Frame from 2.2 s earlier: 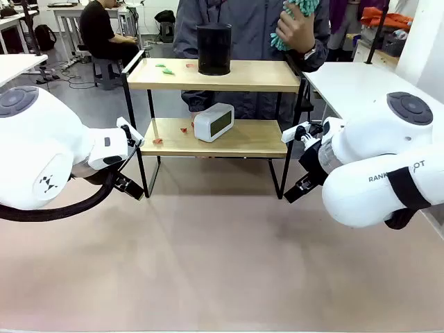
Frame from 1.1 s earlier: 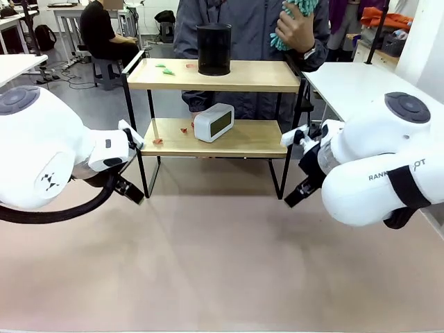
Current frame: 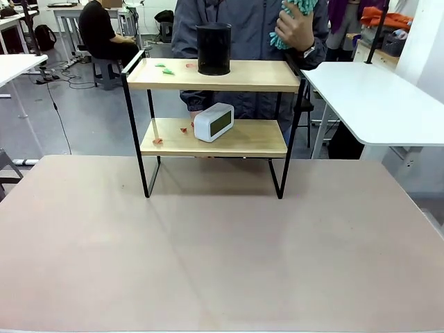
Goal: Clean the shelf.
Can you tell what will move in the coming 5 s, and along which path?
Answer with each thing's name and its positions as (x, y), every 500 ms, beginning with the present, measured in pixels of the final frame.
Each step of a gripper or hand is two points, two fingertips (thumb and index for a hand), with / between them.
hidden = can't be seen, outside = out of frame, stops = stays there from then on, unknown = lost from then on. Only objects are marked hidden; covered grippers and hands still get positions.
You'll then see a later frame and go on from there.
teal microfiber duster: (296, 10) (328, 37) (354, 69) (358, 87) stops
hand on the right: (304, 4)/(285, 3) (302, 39)/(304, 43) (304, 72)/(320, 80) (308, 82)/(323, 90) stops
robot's right gripper: outside outside outside outside outside outside outside (411, 122)/(416, 77) (387, 122)/(391, 77) (371, 115)/(373, 73) (365, 115)/(366, 76)

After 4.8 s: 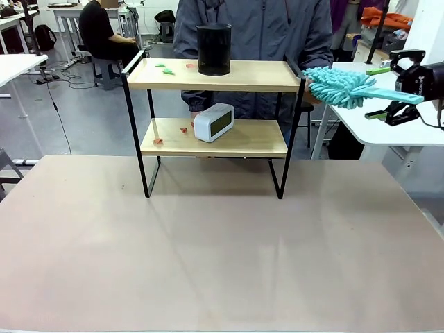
teal microfiber duster: (361, 87) (361, 88) (361, 88) (361, 89) (378, 91) (420, 93) (429, 147) (420, 169) (422, 171) stops
black mesh pen holder: (214, 49) (214, 49) (214, 49) (214, 49) (214, 49) (214, 49) (214, 49) (214, 49) (214, 49) (217, 37) (221, 16)
hand on the right: (310, 81)/(325, 90) (311, 82)/(326, 90) (311, 82)/(326, 90) (309, 86)/(325, 94) (302, 98)/(314, 105) (284, 122)/(288, 130) outside outside (209, 6)/(230, 0) (216, 5)/(229, 1) (228, 3)/(227, 3)
hand on the left: (204, 142)/(205, 157) (204, 142)/(205, 157) (204, 142)/(205, 157) (204, 142)/(205, 157) (198, 142)/(199, 157) (186, 141)/(185, 154) (178, 141)/(176, 154) (179, 141)/(177, 154) (181, 138)/(179, 153) stops
robot's right gripper: (365, 116)/(366, 76) (363, 108)/(363, 81) (363, 104)/(363, 83) (363, 98)/(362, 93) (364, 98)/(364, 93) outside outside outside outside stops

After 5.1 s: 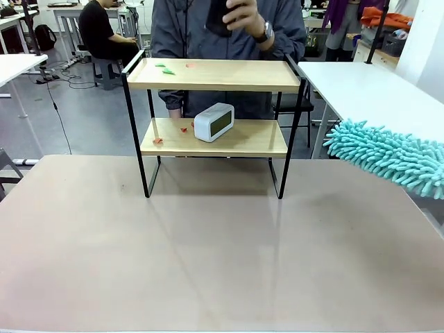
teal microfiber duster: (423, 172) (433, 103) (428, 48) (363, 46) (367, 46) (322, 46) (261, 46) (258, 52) (256, 59) (225, 55) (212, 61)
black mesh pen holder: (222, 12) (224, 5) (226, 0) hidden hidden hidden hidden hidden hidden hidden hidden
hand on the right: (230, 3)/(227, 3) (231, 1)/(225, 2) (233, 0)/(224, 0) (235, 0)/(228, 0) (258, 0)/(251, 0) outside outside outside outside outside outside
hand on the left: (182, 137)/(180, 152) (180, 140)/(178, 153) (179, 142)/(177, 155) (180, 140)/(179, 154) (191, 138)/(190, 153) (199, 137)/(199, 152) (207, 135)/(207, 151) stops
robot's right gripper: outside outside outside (369, 68)/(367, 65) (392, 63)/(390, 60) (313, 57)/(311, 56) (274, 64)/(270, 63) (272, 73)/(267, 72) (271, 78)/(266, 76) (239, 72)/(234, 71) (229, 78)/(224, 77)

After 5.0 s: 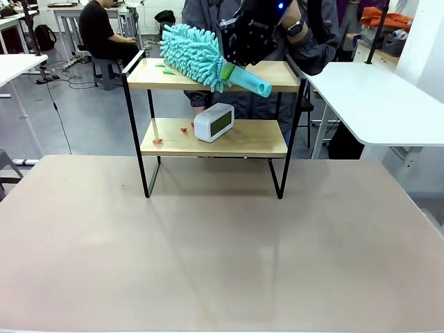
teal microfiber duster: (212, 61) (222, 68) (251, 68) (313, 59) (382, 63) (426, 152) (423, 163) (423, 160) stops
black mesh pen holder: hidden hidden hidden hidden hidden (224, 31) (219, 50) stops
white digital clock: (214, 122) (214, 122) (214, 122) (214, 122) (214, 122) (214, 122) (214, 122) (214, 122) (217, 118) (229, 84) (229, 15)
green paper scrap: (160, 65) (153, 93) (146, 200) (130, 258) stops
green paper scrap: (168, 71) (166, 92) (163, 171) (155, 207) stops
red paper scrap: hidden hidden (178, 189) (181, 219) stops
hand on the right: outside outside (268, 0)/(256, 0) (264, 0)/(253, 0) outside (238, 14)/(226, 24) (231, 22)/(228, 32) (222, 32)/(237, 24) (218, 99)/(237, 110) (229, 71)/(237, 77) (229, 2)/(225, 4)
hand on the left: (205, 135)/(206, 151) (205, 135)/(205, 152) (204, 136)/(204, 153) (201, 136)/(201, 152) (193, 136)/(193, 152) (183, 137)/(181, 153) (178, 138)/(176, 153) (176, 138)/(175, 153) (176, 138)/(175, 153) (178, 138)/(177, 154) (178, 140)/(178, 155)
robot's right gripper: (229, 78)/(224, 77) (242, 84)/(238, 83) (296, 83)/(296, 79) (338, 77)/(339, 72) outside outside outside stops

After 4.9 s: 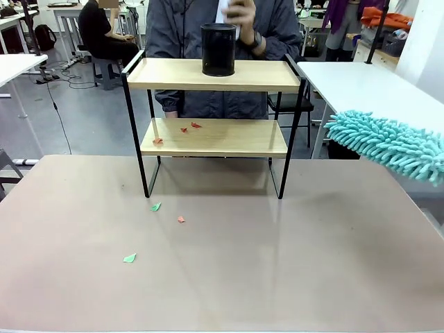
teal microfiber duster: (423, 160) (420, 158) (389, 167) (321, 174) (310, 173) (290, 162) (255, 150) (235, 146) (217, 147) (201, 147) (201, 151)
white digital clock: (230, 17) (226, 9) (220, 12) (224, 13) (236, 18) (254, 15) (263, 14) (265, 16) stops
red paper scrap: (183, 130) (183, 130) (183, 130) (183, 130) (183, 130) (183, 130) (183, 130) (183, 130) (174, 131) (157, 136) (150, 139)
red paper scrap: (196, 125) (196, 125) (196, 125) (196, 125) (196, 125) (196, 125) (196, 125) (194, 125) (175, 128) (155, 133) (148, 137)
hand on the right: (229, 2)/(225, 6) (226, 2)/(222, 2) (219, 2)/(215, 5) (224, 2)/(220, 4) (237, 3)/(232, 7) (256, 1)/(250, 3) (265, 1)/(259, 3) stops
hand on the left: (178, 139)/(178, 155) (176, 140)/(176, 155) (175, 141)/(175, 155) (177, 140)/(177, 155) (185, 140)/(185, 155) (201, 139)/(201, 155) (207, 138)/(207, 156) (210, 138)/(210, 157) stops
robot's right gripper: outside outside outside (330, 194)/(328, 191) (324, 194)/(322, 191) (300, 175)/(297, 172) (260, 167)/(256, 165) (241, 164)/(238, 162) (227, 163)/(224, 161) (212, 163)/(209, 162) (214, 171)/(211, 169)

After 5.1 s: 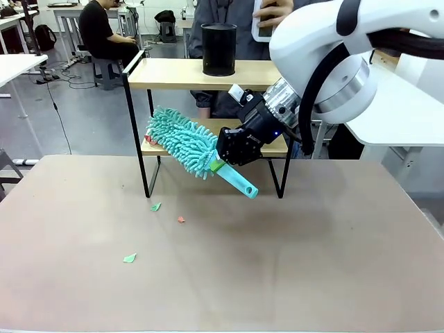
teal microfiber duster: (201, 152) (216, 158) (230, 164) (245, 170) (304, 158) (378, 192) (380, 202) (351, 193) (290, 175) (253, 164) (245, 156)
red paper scrap: (153, 143) (161, 165) (170, 187) (178, 209) stops
red paper scrap: (149, 139) (145, 160) (142, 180) (138, 200) stops
red paper scrap: (148, 137) (143, 140) (139, 143) (135, 146) stops
robot's right gripper: (215, 171)/(211, 170) (226, 181)/(223, 179) (260, 182)/(258, 180) (273, 186)/(272, 183) (322, 177)/(322, 173) (405, 210)/(407, 205) (414, 226)/(415, 221) (403, 223)/(403, 218) (301, 190)/(299, 186) (270, 181)/(267, 179) (257, 175)/(255, 173)

